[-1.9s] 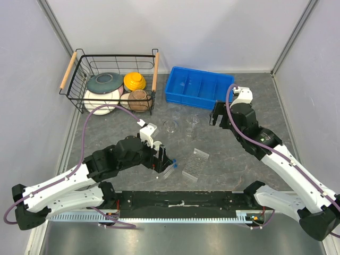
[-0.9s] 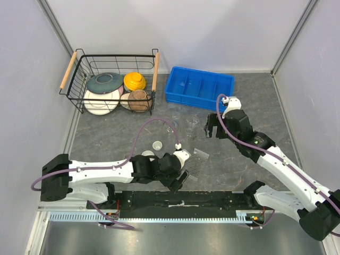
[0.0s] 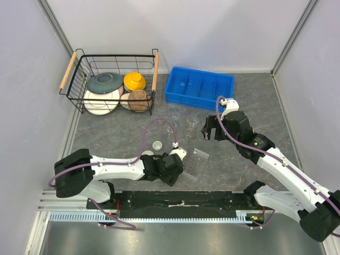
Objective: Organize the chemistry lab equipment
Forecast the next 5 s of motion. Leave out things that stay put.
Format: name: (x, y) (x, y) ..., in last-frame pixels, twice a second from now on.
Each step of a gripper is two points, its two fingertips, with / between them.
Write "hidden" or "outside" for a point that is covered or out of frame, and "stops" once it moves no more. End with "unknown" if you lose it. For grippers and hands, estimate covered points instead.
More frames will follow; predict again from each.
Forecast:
blue-capped test tube: hidden hidden hidden hidden hidden hidden (180, 169) (187, 171) (188, 170) (188, 167) (188, 166)
robot's left gripper: (165, 172)/(175, 179) (164, 167)/(174, 175) (164, 169)/(173, 176) (166, 172)/(174, 177) (170, 173)/(172, 174) (165, 174)/(165, 174) (178, 171)/(178, 171) (184, 172)/(184, 172) (186, 172)/(186, 172) (185, 168)/(185, 168) (185, 169)/(185, 169)
robot's right gripper: (202, 130)/(219, 127) (202, 130)/(219, 128) (202, 130)/(219, 127) (201, 131)/(218, 128) (201, 131)/(218, 128) (203, 133)/(220, 131) (194, 148)/(206, 142) (194, 160)/(198, 153) (193, 162)/(195, 157) (191, 164)/(192, 160) (187, 164)/(188, 163)

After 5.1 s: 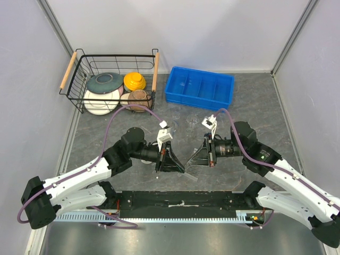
clear test tube rack: (195, 165) (195, 165) (195, 165) (195, 165) (196, 165) (196, 164) (204, 157) (210, 151) stops
blue-capped test tube: (188, 166) (190, 159) hidden hidden hidden hidden hidden hidden hidden hidden hidden
robot's left gripper: (184, 169)/(184, 169) (173, 150)/(180, 159) (155, 154)/(166, 159) (153, 155)/(164, 160) (153, 156)/(164, 160) (152, 156)/(164, 161) (152, 156)/(163, 161) (152, 156)/(163, 161) (152, 157)/(163, 162) (154, 161)/(165, 165) (159, 163)/(167, 166)
robot's right gripper: (187, 163)/(187, 163) (194, 152)/(194, 152) (204, 145)/(204, 145) (199, 144)/(199, 144) (196, 145)/(196, 145) (197, 146)/(197, 146) (209, 143)/(209, 143) (221, 136)/(221, 136) (217, 137)/(225, 137) (208, 126)/(218, 125) (204, 134)/(213, 131)

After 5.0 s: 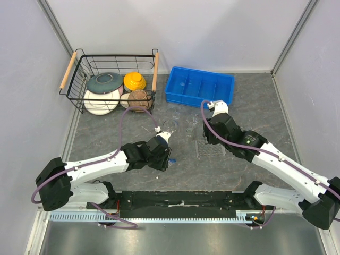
blue-capped test tube: (168, 165) (168, 165) (168, 165) (168, 165) (168, 165) (168, 165) hidden (187, 180) (188, 180) (188, 176) (187, 174)
robot's left gripper: (160, 163)/(167, 166) (163, 163)/(169, 166) (164, 163)/(170, 166) (165, 164)/(170, 166) (165, 164)/(170, 166) (170, 165)/(170, 165) (175, 175)/(175, 175) (187, 181)/(187, 181) (187, 180)/(187, 180) (187, 176)/(187, 176) (187, 174)/(187, 174)
robot's right gripper: (204, 134)/(213, 132) (205, 135)/(214, 133) (205, 136)/(214, 133) (205, 136)/(214, 134) (205, 137)/(214, 135) (205, 139)/(214, 137) (205, 143)/(213, 140) (197, 159)/(202, 153) (196, 171)/(198, 165) (193, 172)/(196, 166) (192, 173)/(194, 167)

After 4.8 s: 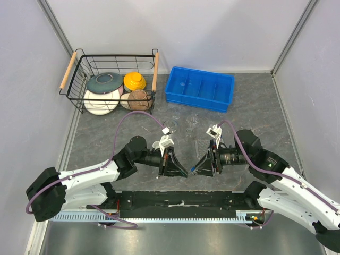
robot's left gripper: (188, 174)/(188, 174) (186, 173)/(186, 173) (185, 174)/(185, 174) (185, 170)/(184, 177) (174, 152)/(182, 158) (165, 156)/(175, 161) stops
robot's right gripper: (192, 173)/(195, 168) (190, 172)/(192, 168) (187, 172)/(188, 170) (187, 170)/(187, 170) (197, 151)/(197, 151) (215, 136)/(215, 136) (215, 133)/(215, 133) (217, 133)/(217, 133) (218, 136)/(218, 136) stops

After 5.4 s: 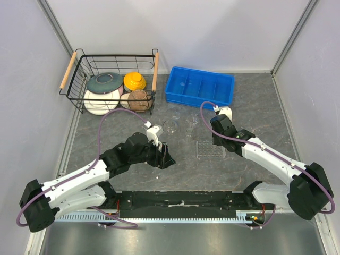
blue-capped test tube: hidden hidden (164, 163) (164, 163) (164, 164) hidden (188, 173) (188, 179) (188, 178) (189, 176) (197, 164)
robot's left gripper: (164, 157)/(175, 161) (164, 159)/(174, 163) (162, 162)/(170, 164) (158, 162)/(166, 164) (162, 163)/(166, 165) (172, 169)/(172, 169) (187, 174)/(187, 174) (188, 180)/(188, 180) (187, 180)/(187, 180) (186, 177)/(186, 177) (182, 166)/(187, 177)
robot's right gripper: (215, 138)/(221, 138) (215, 132)/(222, 132) (212, 132)/(218, 131) (211, 133)/(218, 132) (212, 134)/(218, 133) (212, 135)/(217, 134) (206, 146)/(211, 144) (195, 167)/(198, 162) (192, 172)/(193, 168) (191, 173)/(191, 173) (194, 160)/(194, 160)

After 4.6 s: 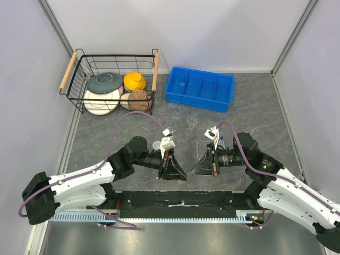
blue-capped test tube: (189, 175) (200, 160) hidden hidden hidden hidden hidden hidden hidden hidden (214, 145)
robot's left gripper: (187, 176)/(186, 178) (178, 163)/(186, 173) (170, 160)/(181, 169) (169, 160)/(180, 169) (169, 160)/(180, 169) (169, 160)/(180, 169) (169, 160)/(180, 169) (169, 160)/(180, 169) (169, 161)/(180, 169) (169, 161)/(180, 170) (164, 161)/(178, 168)
robot's right gripper: (191, 172)/(191, 172) (198, 157)/(198, 157) (214, 142)/(214, 142) (213, 135)/(213, 135) (213, 132)/(213, 132) (214, 136)/(214, 136) (214, 138)/(214, 138) (214, 138)/(214, 138) (213, 141)/(215, 140) (212, 141)/(218, 140) (210, 131)/(217, 130)

